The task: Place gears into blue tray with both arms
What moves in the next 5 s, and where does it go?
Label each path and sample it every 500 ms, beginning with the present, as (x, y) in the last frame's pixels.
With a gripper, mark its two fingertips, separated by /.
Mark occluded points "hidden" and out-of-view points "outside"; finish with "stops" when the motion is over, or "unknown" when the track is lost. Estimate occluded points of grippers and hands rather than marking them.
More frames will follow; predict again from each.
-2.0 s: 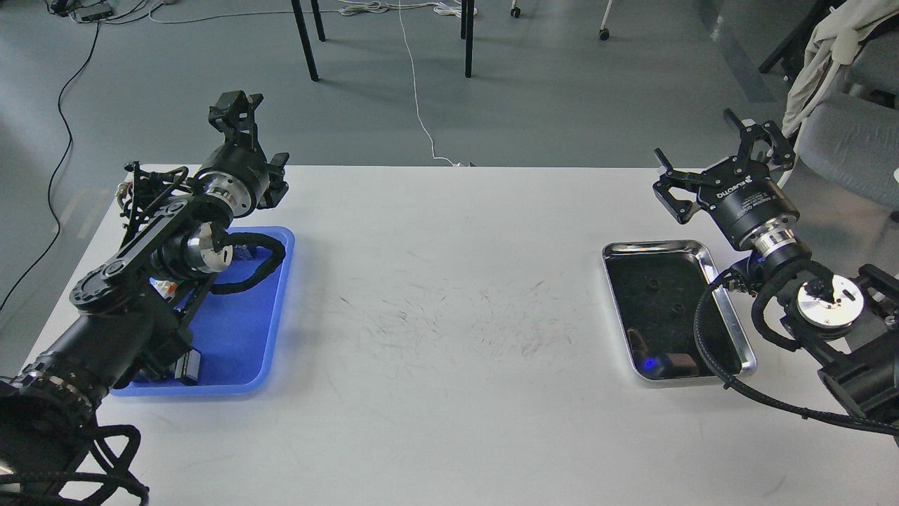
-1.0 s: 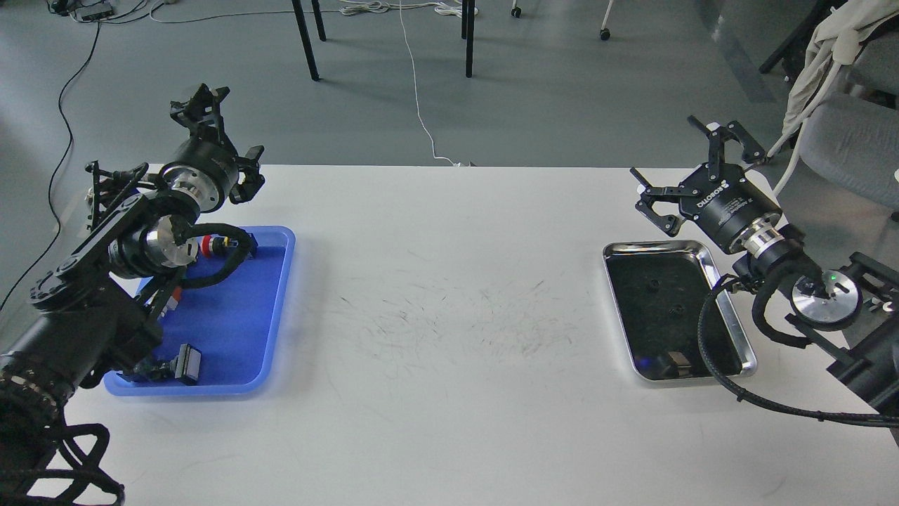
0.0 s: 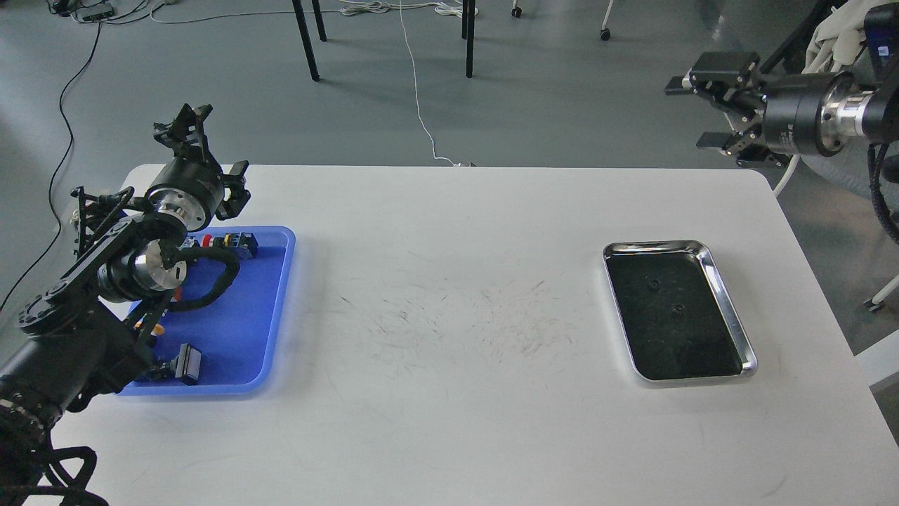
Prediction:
small black gear: (653, 287) (653, 287) (653, 287) (653, 287) (653, 287) (641, 284) (618, 255) (468, 242) (453, 288) (438, 314) (440, 327)
robot's left gripper: (205, 111)/(241, 161) (200, 105)/(238, 155) (197, 111)/(235, 160) (189, 118)/(227, 166) (181, 118)/(218, 166) stops
robot's right gripper: (673, 78)/(699, 131) (681, 238)/(735, 252) (631, 268)/(682, 270) (618, 281)/(662, 280) (626, 286)/(663, 284) (646, 288)/(647, 288) (629, 253)/(630, 253) (468, 247)/(469, 247) (449, 298)/(450, 298) (431, 318)/(450, 320) (405, 283)/(451, 295)

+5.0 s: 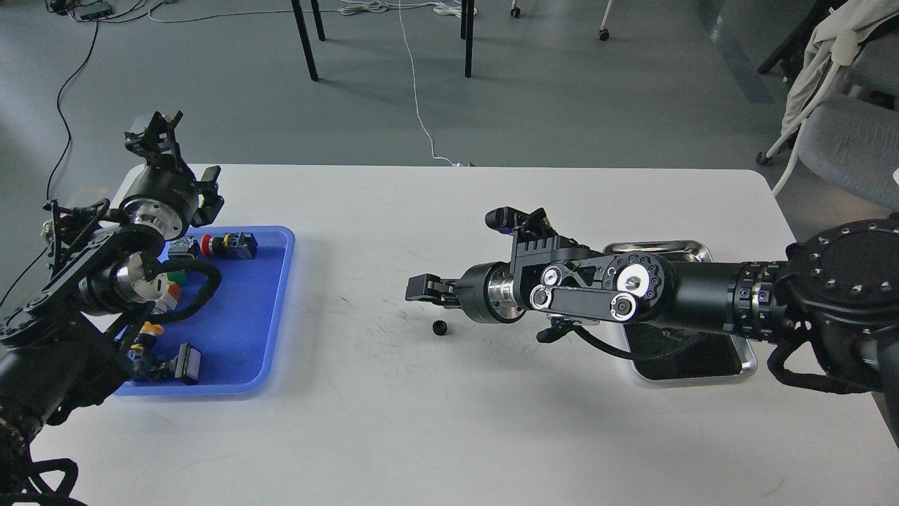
small black gear: (440, 327) (440, 327) (440, 327) (440, 327) (440, 327) (429, 317) (396, 283) (274, 260) (236, 276) (232, 284) hidden
robot's left gripper: (174, 118)/(212, 166) (230, 111)/(252, 164) (429, 255)/(396, 263) (466, 327)/(426, 299) (464, 331)/(430, 306) (447, 331)/(434, 320) (430, 303)/(426, 300) (265, 249)/(260, 246) (238, 281)/(226, 275) (244, 266)/(200, 251) (218, 94)/(191, 122)
robot's right gripper: (405, 287)/(452, 299) (461, 75)/(479, 129) (809, 85)/(755, 139) (797, 154)/(744, 199) (780, 157)/(729, 201) (780, 157)/(728, 202) (776, 158)/(724, 202) (773, 157)/(722, 201) (764, 156)/(714, 200) (764, 155)/(713, 199) (768, 131)/(715, 178)

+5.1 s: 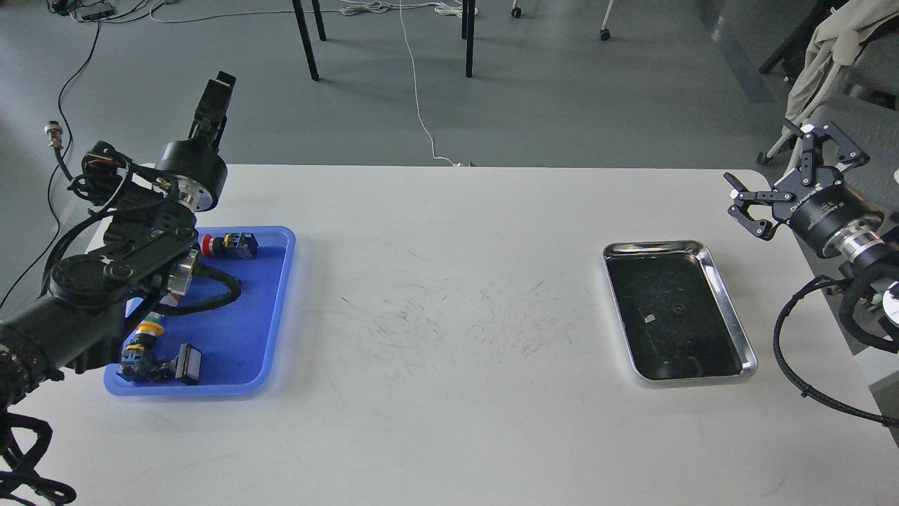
robot's left gripper: (222, 78)/(213, 120) (331, 99)/(352, 154) (318, 110)/(340, 163) (317, 111)/(339, 165) (316, 111)/(338, 164) (307, 109)/(330, 162) stops
robot's right gripper: (783, 122)/(729, 171) (744, 97)/(730, 162) (663, 297)/(717, 302) (682, 315)/(735, 315) (663, 302)/(700, 301) (677, 307)/(687, 306) (679, 310)/(684, 310) (652, 276)/(706, 274) (659, 299)/(713, 296) (661, 314)/(700, 312) (662, 310)/(696, 308)

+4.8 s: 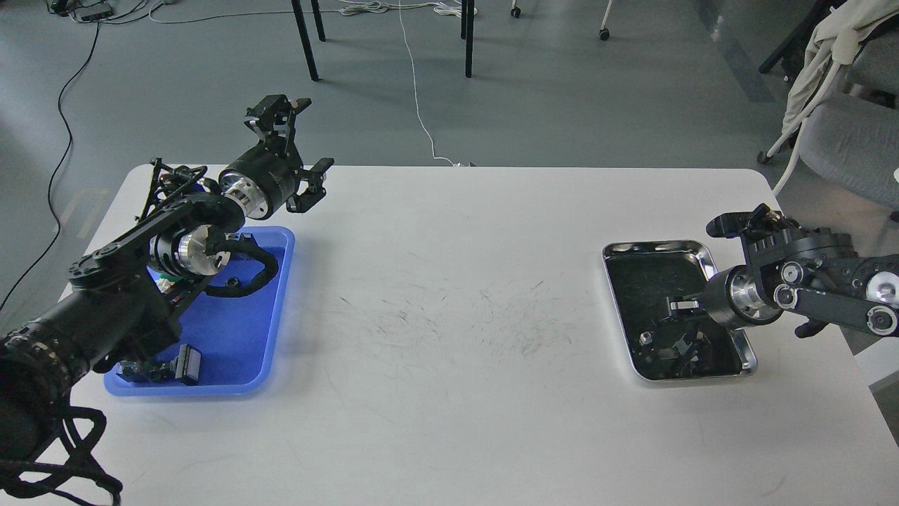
small black gear: (676, 309) (667, 302) (651, 287) (512, 233) (418, 266) (414, 321) (419, 332) stops
robot's left gripper: (303, 105)/(326, 158) (302, 104)/(325, 158) (296, 102)/(320, 156) (294, 100)/(318, 154) (283, 92)/(309, 146) (281, 90)/(307, 144) (281, 91)/(307, 145) (280, 92)/(305, 146) (334, 96)/(330, 147) (447, 272)/(405, 256) (434, 341)/(397, 309)
robot's right gripper: (662, 313)/(697, 311) (662, 306)/(685, 305) (659, 299)/(663, 298) (508, 225)/(510, 226) (415, 267)/(418, 268) (412, 330)/(415, 331) (403, 317)/(449, 331) (379, 211)/(424, 240) (694, 68)/(662, 131) (848, 221)/(780, 250) (813, 213)/(747, 241)

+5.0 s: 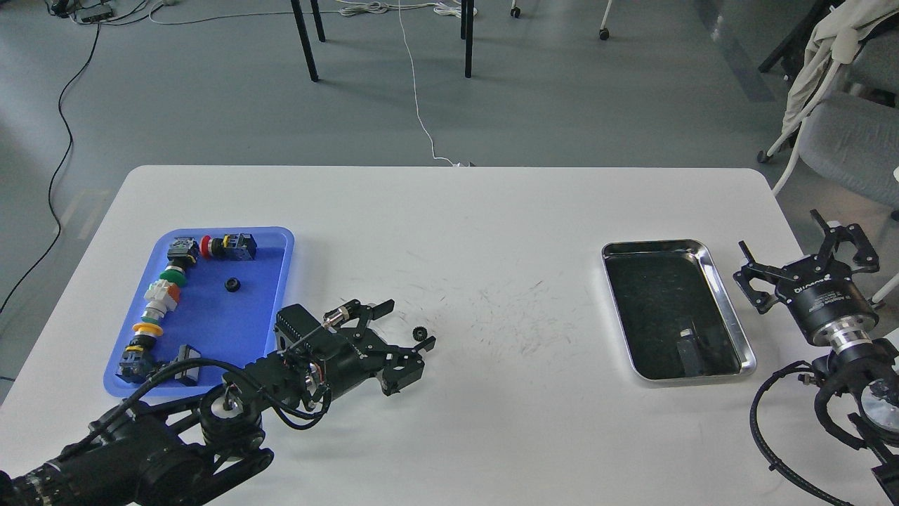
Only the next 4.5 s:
small black gear: (420, 333) (420, 333) (414, 331) (312, 262) (228, 281) (222, 310) (228, 320) stops
robot's left gripper: (434, 341)/(397, 309) (425, 339)/(403, 320) (419, 334)/(417, 333) (332, 257)/(330, 255) (212, 285)/(209, 285) (226, 311)/(218, 309) (245, 311)/(196, 299) (194, 133)/(175, 174) (246, 110)/(271, 162) unknown
robot's right gripper: (811, 212)/(746, 240) (789, 191)/(725, 222) (794, 191)/(729, 222) (795, 175)/(729, 207) (787, 164)/(722, 197) (785, 156)/(719, 190) (782, 148)/(716, 182) (759, 94)/(693, 135) (744, 90)/(681, 136) unknown

